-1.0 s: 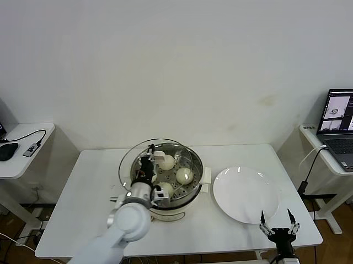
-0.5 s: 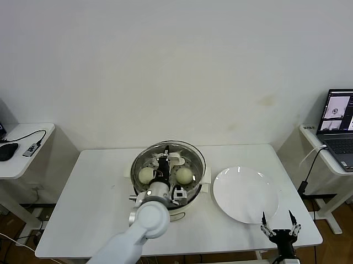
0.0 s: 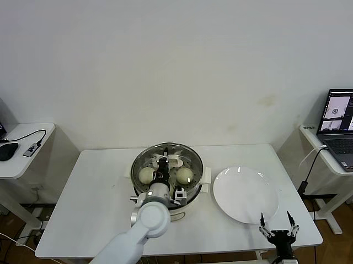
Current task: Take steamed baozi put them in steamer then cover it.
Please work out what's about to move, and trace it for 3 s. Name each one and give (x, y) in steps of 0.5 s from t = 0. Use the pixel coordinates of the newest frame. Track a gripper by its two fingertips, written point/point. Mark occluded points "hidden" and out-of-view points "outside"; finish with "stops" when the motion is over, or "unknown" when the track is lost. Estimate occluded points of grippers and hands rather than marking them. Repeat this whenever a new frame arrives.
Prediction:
left gripper: (167, 148)/(167, 160) (165, 149)/(166, 161) (166, 149)/(167, 162) (160, 148)/(163, 163) (155, 148)/(160, 165) (123, 166)/(140, 183) (103, 205)/(128, 210)
right gripper: (262, 213)/(287, 211) (260, 213)/(285, 212) (259, 213)/(285, 211) (258, 214)/(284, 211) (258, 214)/(283, 211) (251, 214)/(276, 210) (237, 225)/(260, 217)

